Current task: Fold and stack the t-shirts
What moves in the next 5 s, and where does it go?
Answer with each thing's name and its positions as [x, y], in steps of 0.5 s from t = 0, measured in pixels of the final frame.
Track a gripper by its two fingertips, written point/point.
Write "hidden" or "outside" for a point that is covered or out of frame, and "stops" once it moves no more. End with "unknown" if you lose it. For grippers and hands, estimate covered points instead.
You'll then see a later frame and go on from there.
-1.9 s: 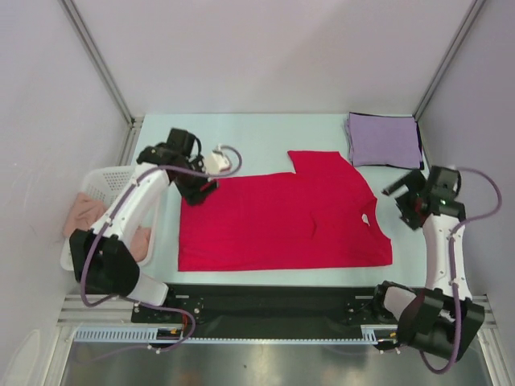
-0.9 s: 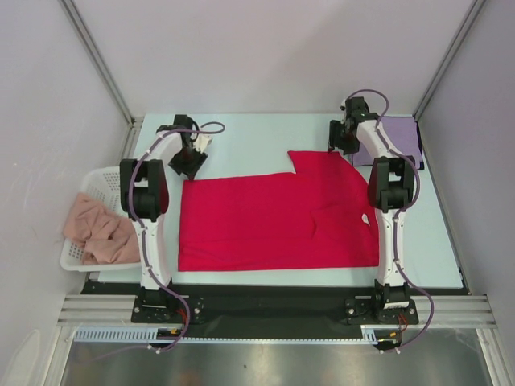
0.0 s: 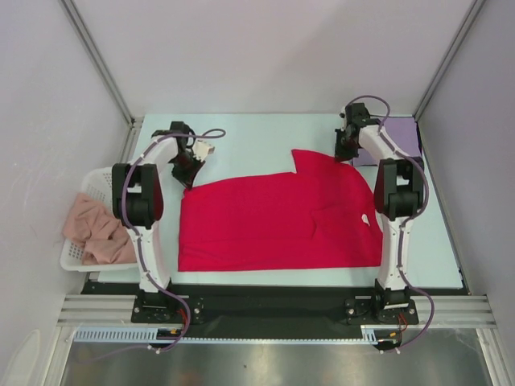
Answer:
red t-shirt: [285, 217] [285, 227] [285, 233] stops
robot's left gripper: [190, 188]/[190, 188] [183, 191]/[183, 191] [185, 215]/[185, 215] [180, 197]/[180, 197] [182, 216]/[182, 216] [184, 203]/[188, 210] [180, 216]/[188, 224] [185, 228]/[185, 228] [181, 224]/[186, 230] [182, 193]/[195, 208] [187, 207]/[193, 213]
robot's right gripper: [337, 161]/[337, 161] [352, 192]/[352, 192] [364, 218]/[364, 218] [368, 202]/[368, 202] [368, 230]/[368, 230] [366, 209]/[380, 215] [363, 228]/[376, 237] [370, 233]/[370, 233] [369, 229]/[377, 237] [386, 226]/[397, 244] [384, 250]/[386, 253]

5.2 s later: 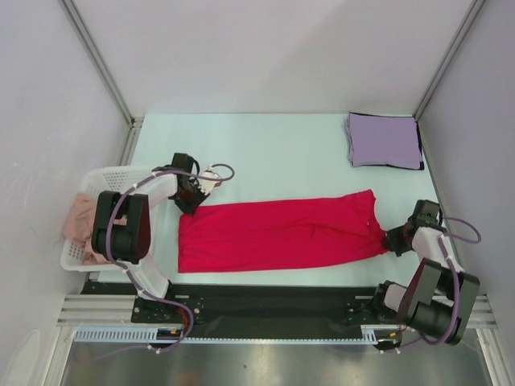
red t-shirt: [282, 233] [269, 230] [277, 212] [283, 206] [283, 207] [282, 208] [282, 207] [283, 200] stops
robot's left gripper: [193, 215]/[193, 215] [193, 241]/[193, 241] [224, 261]/[224, 261] [261, 257]/[261, 257] [247, 260]/[248, 263] [231, 254]/[233, 267] [222, 255]/[225, 268] [226, 243]/[230, 257] [243, 237]/[244, 253] [246, 266]/[240, 282] [246, 275]/[242, 283]
robot's right gripper: [383, 244]/[383, 244] [355, 192]/[355, 192] [326, 146]/[326, 146] [313, 130]/[313, 130] [311, 119]/[323, 125] [324, 126]/[333, 132] [319, 138]/[319, 138] [311, 121]/[315, 126] [323, 130]/[334, 138] [309, 245]/[323, 248] [311, 272]/[320, 273]

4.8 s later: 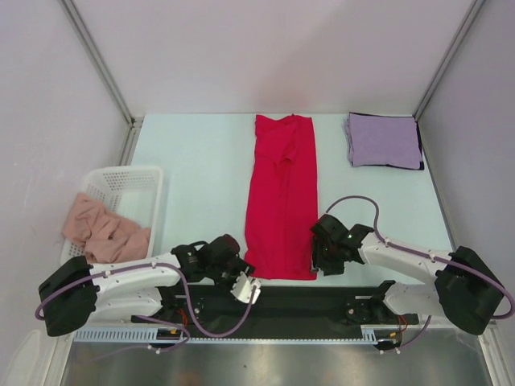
red t-shirt: [283, 199] [282, 200] [284, 180] [284, 172] [284, 169] [284, 169] [284, 169] [284, 169] [284, 171] [282, 199] [281, 197]
robot's left gripper: [247, 269]/[240, 283] [246, 272]/[246, 272] [251, 218]/[251, 218] [255, 176]/[255, 176] [255, 169]/[255, 169] [252, 166]/[252, 166] [248, 163]/[255, 172] [252, 213]/[254, 226] [254, 215]/[254, 215] [234, 247]/[234, 247] [239, 195]/[239, 195]
robot's right gripper: [311, 271]/[324, 273] [313, 273]/[313, 273] [319, 218]/[319, 218] [314, 178]/[314, 178] [315, 176]/[322, 180] [328, 165]/[337, 169] [312, 198]/[321, 200] [311, 216]/[321, 219] [315, 219]/[315, 219] [307, 263]/[307, 263] [318, 210]/[318, 210]

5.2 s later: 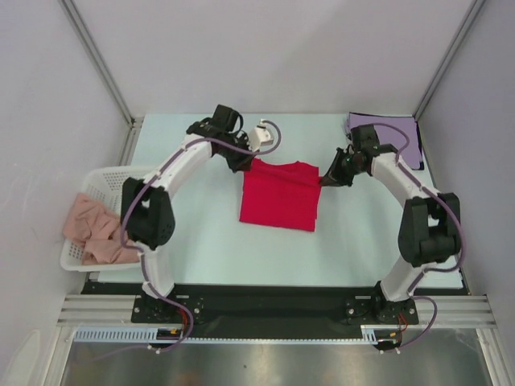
red t-shirt: [281, 195] [281, 191] [281, 191] [283, 189] [294, 178] [335, 151] [361, 146] [377, 135] [389, 130] [390, 143] [390, 144]
robot's left gripper: [249, 169]/[249, 169] [247, 158]/[253, 167] [216, 157]/[229, 165] [211, 173]/[224, 182] [202, 170]/[216, 179] [196, 170]/[210, 179] [194, 169]/[207, 179] [192, 169]/[206, 179] [191, 170]/[205, 180] stops
robot's right gripper: [322, 184]/[322, 184] [317, 170]/[325, 176] [313, 177]/[334, 187] [308, 188]/[310, 190] [319, 161]/[319, 161] [356, 128]/[356, 128] [382, 126]/[382, 126] [397, 112]/[397, 112] [417, 107]/[417, 107] [407, 122]/[428, 132] [370, 127]/[394, 132]

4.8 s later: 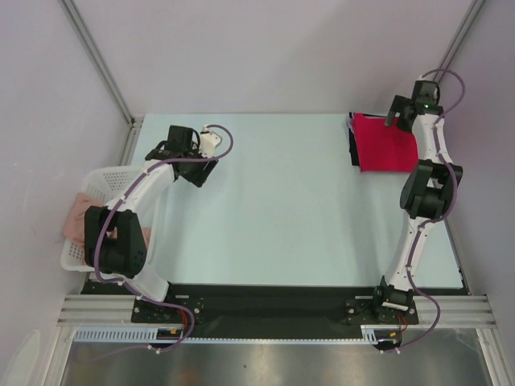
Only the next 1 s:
robot's left gripper: [191, 170]/[205, 180] [192, 188]/[206, 200] [185, 213]/[205, 228]
robot's right gripper: [390, 126]/[414, 133] [347, 152]/[372, 157] [343, 197]/[369, 201]

